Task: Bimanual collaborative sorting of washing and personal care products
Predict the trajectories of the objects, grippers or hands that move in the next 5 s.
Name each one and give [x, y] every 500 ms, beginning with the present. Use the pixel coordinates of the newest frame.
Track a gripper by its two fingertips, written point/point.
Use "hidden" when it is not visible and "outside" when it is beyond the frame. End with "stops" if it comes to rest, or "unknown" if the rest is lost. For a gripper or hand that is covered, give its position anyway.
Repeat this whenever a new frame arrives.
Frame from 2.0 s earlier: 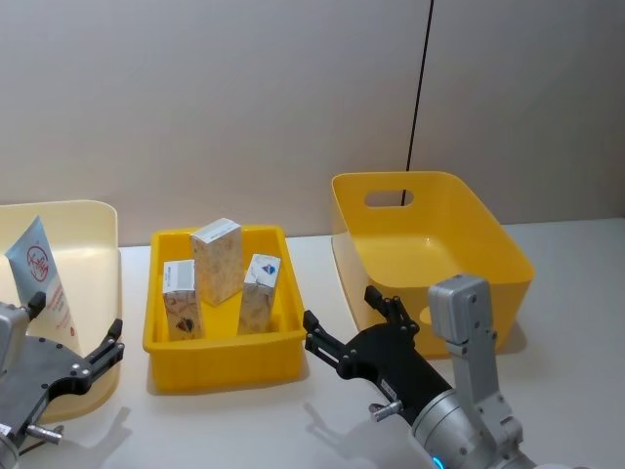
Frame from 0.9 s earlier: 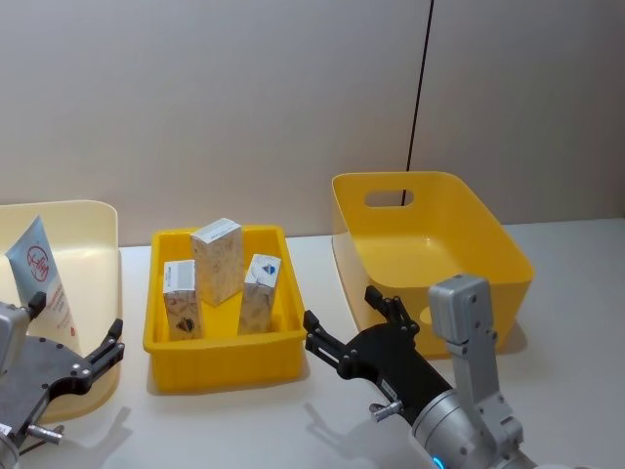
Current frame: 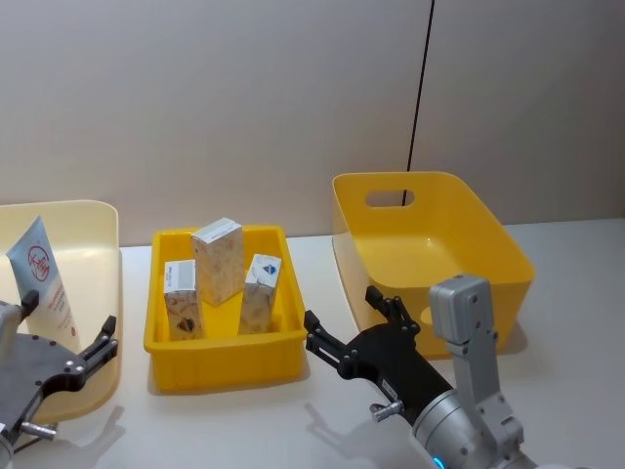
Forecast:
blue and white cleanser tube: [47, 290] [47, 290] [47, 290] [47, 290] [47, 290] [47, 290] [46, 290] [46, 271] [54, 238] [88, 232] [151, 258]
robot's left gripper: [30, 289]/[106, 315] outside/[76, 306] outside/[63, 302] outside/[56, 288] outside/[67, 270] [16, 263]/[64, 264] [31, 262]/[50, 263] [27, 239]/[43, 239] [32, 200]/[46, 202] [73, 193]/[86, 197] [147, 218]/[157, 226]

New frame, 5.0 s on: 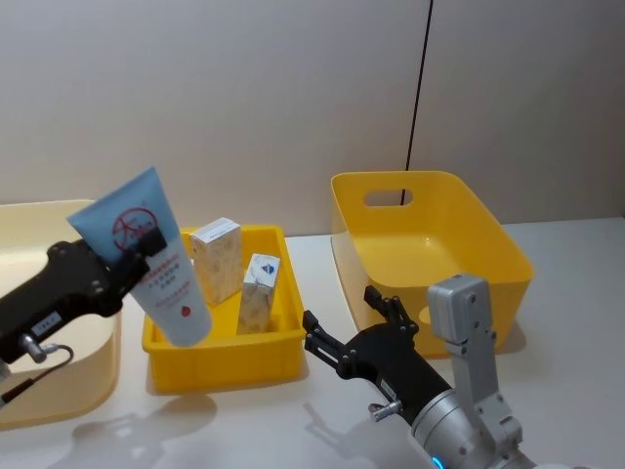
blue and white cleanser tube: [151, 258] [184, 283] [192, 291] [195, 294] [195, 294] [195, 294] [195, 294] [197, 292] stops
robot's left gripper: [147, 218]/[157, 226] [183, 243]/[193, 253] [193, 251]/[203, 261] [196, 254]/[206, 264] [197, 254]/[207, 265] [197, 254]/[207, 265] [197, 255]/[207, 265] [197, 254]/[207, 265] [197, 254]/[207, 265] [197, 254]/[207, 265] [192, 245]/[219, 273]
robot's right gripper: [308, 318]/[368, 292] [308, 318]/[368, 292] [309, 323]/[366, 294] [298, 338]/[348, 301] [260, 354]/[303, 305] [225, 344]/[268, 291] [199, 343]/[243, 289] [194, 336]/[226, 296] [194, 333]/[221, 298] [195, 330]/[218, 300] [197, 327]/[217, 303]

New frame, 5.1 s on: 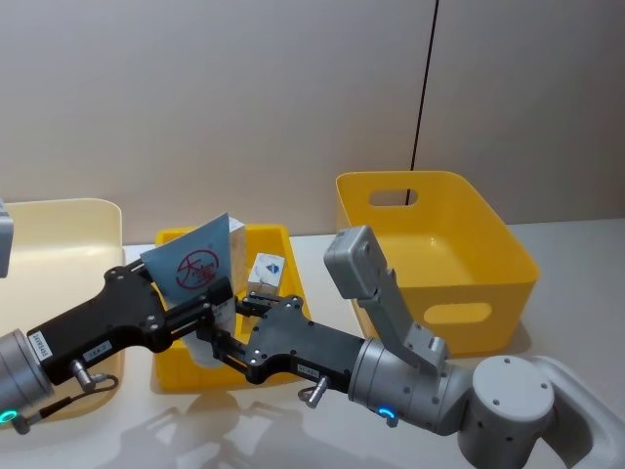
blue and white cleanser tube: [199, 288] [194, 288] [232, 267] [298, 224] [383, 168] [436, 141] [439, 158] [442, 175] [430, 204] [414, 238] [401, 263]
robot's right gripper: [198, 327]/[217, 303] [200, 325]/[215, 305] [226, 306]/[242, 287] [297, 261]/[315, 246] [378, 200]/[399, 188] [445, 157]/[468, 150] [455, 179]/[477, 173] [444, 206]/[465, 200] [434, 216]/[458, 210] [418, 223]/[468, 210] [413, 225]/[470, 210]

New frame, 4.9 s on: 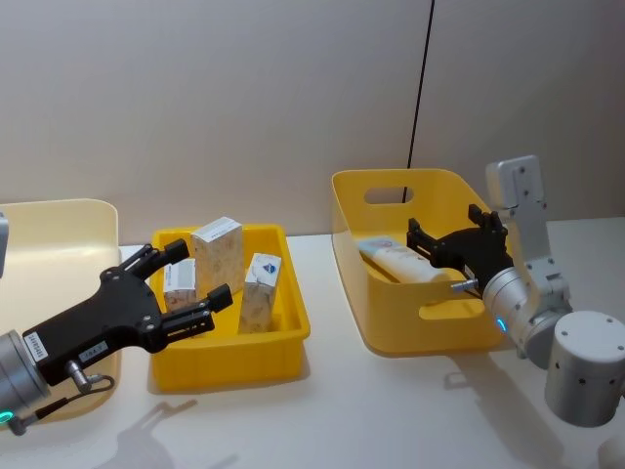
robot's left gripper: [183, 238]/[225, 282] [181, 239]/[224, 283] [161, 254]/[211, 293] [130, 269]/[188, 304] [94, 281]/[159, 312] [53, 289]/[125, 317] [39, 292]/[113, 318] stops
robot's right gripper: [414, 226]/[471, 210] [408, 209]/[466, 193] [393, 219]/[452, 202] [345, 272]/[404, 250] [310, 315]/[370, 290] [308, 318]/[368, 292] [304, 312]/[364, 287] [290, 300]/[349, 274] [277, 292]/[335, 268] [264, 284]/[321, 263] [250, 282]/[304, 259]

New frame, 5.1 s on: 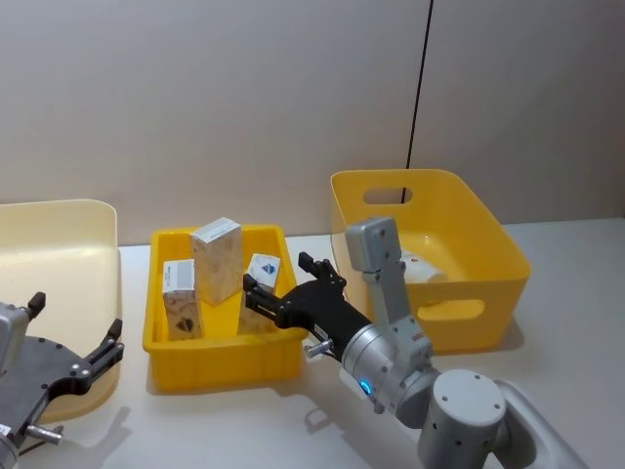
patterned soap box with blue logo: [260, 295] [260, 295] [260, 295] [260, 295] [260, 295] [260, 295] [260, 295] [259, 293] [261, 280] [271, 241] [311, 174]
robot's right gripper: [248, 281]/[301, 259] [239, 290]/[292, 267] [229, 294]/[283, 272] [231, 291]/[286, 272] [230, 290]/[286, 273] [228, 288]/[285, 271] [234, 283]/[281, 270] [245, 279]/[272, 272] [246, 271]/[273, 264] [254, 233]/[282, 225] [293, 163]/[322, 156]

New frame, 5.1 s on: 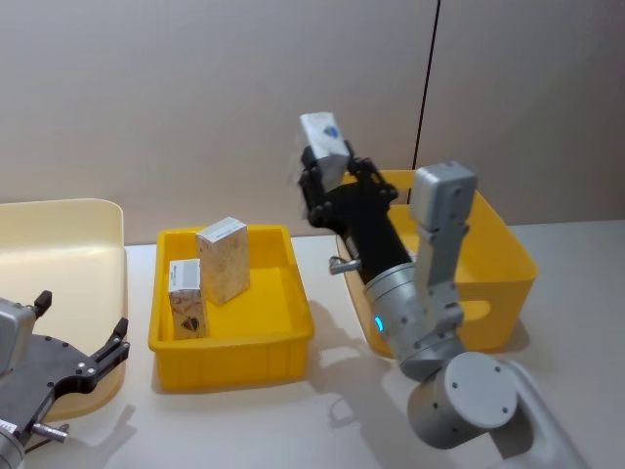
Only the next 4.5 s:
patterned soap box with blue logo: [320, 159] [391, 149] [446, 182] [455, 203] [448, 238] [441, 261] hidden hidden hidden hidden
robot's right gripper: [304, 153]/[334, 146] [379, 140]/[411, 137] [428, 171]/[461, 169] [443, 192]/[475, 191] [438, 214]/[468, 214] [423, 224]/[472, 223] [414, 226]/[479, 225] [403, 201]/[470, 199] [392, 187]/[459, 182] [361, 227]/[425, 214]

